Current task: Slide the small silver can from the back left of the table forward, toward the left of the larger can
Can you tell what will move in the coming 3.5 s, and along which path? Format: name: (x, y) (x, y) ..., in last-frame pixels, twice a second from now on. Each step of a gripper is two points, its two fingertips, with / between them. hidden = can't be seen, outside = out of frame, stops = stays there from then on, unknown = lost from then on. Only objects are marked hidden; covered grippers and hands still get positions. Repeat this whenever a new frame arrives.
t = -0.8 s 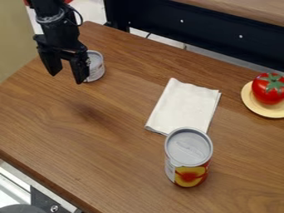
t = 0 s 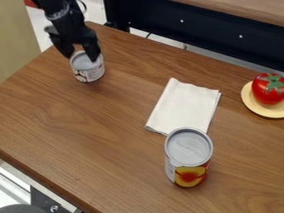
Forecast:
small silver can: (88, 66) (88, 66) (88, 66) (85, 72) (87, 86) (84, 107) (83, 118) (83, 129)
black robot gripper: (68, 57)/(94, 61) (64, 50)/(90, 51) (65, 48)/(92, 47) (68, 65)/(96, 60) (69, 82)/(98, 75) (66, 100)/(98, 94) (67, 103)/(99, 100) (67, 106)/(100, 106)

